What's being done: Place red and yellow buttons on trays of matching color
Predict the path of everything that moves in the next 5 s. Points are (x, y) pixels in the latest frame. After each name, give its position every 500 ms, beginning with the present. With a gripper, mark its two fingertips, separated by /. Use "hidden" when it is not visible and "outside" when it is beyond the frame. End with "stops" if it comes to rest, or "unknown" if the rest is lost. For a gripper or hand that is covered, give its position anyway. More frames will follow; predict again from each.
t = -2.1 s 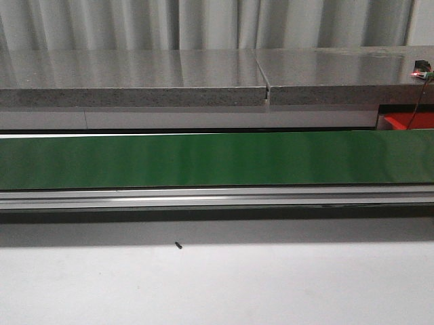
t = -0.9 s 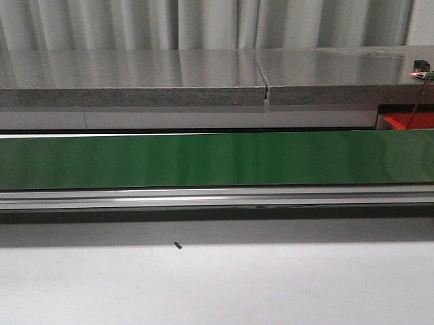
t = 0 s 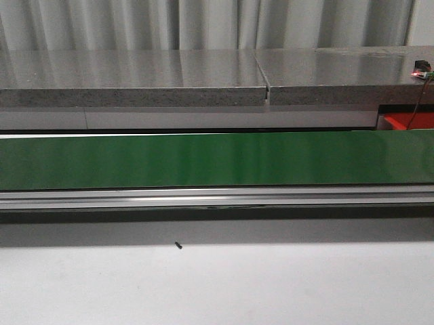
yellow push button: hidden hidden hidden hidden hidden hidden (28, 145) (54, 145) (79, 145) (105, 144) (132, 144)

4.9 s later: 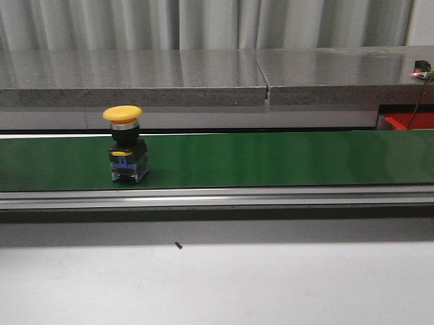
yellow push button: (127, 144) (154, 144) (181, 143) (209, 142) (236, 142) (260, 141) (287, 141) (310, 140) (330, 133) hidden hidden
yellow push button: hidden hidden hidden hidden (20, 144) (42, 144) (66, 144) (94, 143) (121, 143) (150, 142) (177, 142)
robot's right gripper: outside outside outside outside outside outside (400, 36)/outside (313, 105)/(355, 106) (313, 126)/(339, 126) (389, 59)/(418, 61) outside

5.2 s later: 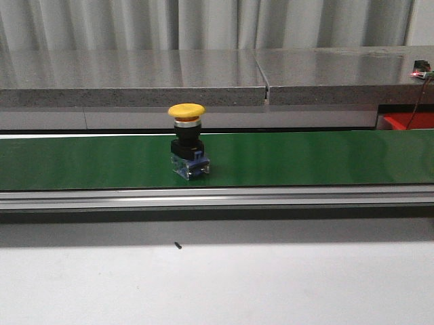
yellow push button: (189, 142) (214, 141) (239, 141) (265, 140) (290, 139) (316, 139) (341, 138) (361, 128) (374, 105) hidden hidden
robot's right gripper: outside outside outside outside outside (385, 122)/(420, 118) (349, 114)/(383, 110) (344, 110)/(367, 108) (374, 72)/(400, 72) outside outside

